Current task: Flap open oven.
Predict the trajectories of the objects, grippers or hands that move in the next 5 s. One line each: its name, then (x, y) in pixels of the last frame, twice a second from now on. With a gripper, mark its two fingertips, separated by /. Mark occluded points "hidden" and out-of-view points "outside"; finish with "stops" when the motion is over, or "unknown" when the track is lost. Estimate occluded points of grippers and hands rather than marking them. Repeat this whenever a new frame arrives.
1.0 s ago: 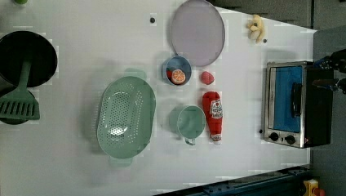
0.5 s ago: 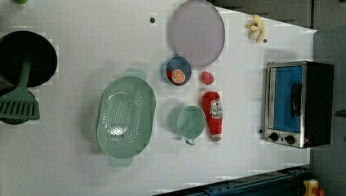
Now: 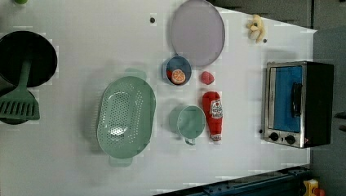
blue oven door with black handle: (288, 100) (288, 100) (288, 100) (288, 100) (288, 100) (288, 100) (287, 100) (284, 100) (272, 99) (262, 98) (258, 98)
black robot gripper: (339, 128)/(334, 116) (324, 121)/(321, 117) (326, 113)/(325, 110) (319, 104)/(319, 102) (302, 104)/(302, 102) (297, 105)/(297, 103) (291, 104)/(291, 102) (283, 103)/(283, 101) (264, 102)/(264, 100) (249, 102)/(249, 100) (240, 99)/(240, 96)

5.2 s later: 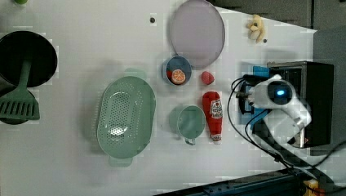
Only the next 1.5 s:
black robot gripper: (237, 96)/(237, 94) (261, 86)/(259, 83) (284, 100)/(284, 96) (318, 109)/(317, 104)

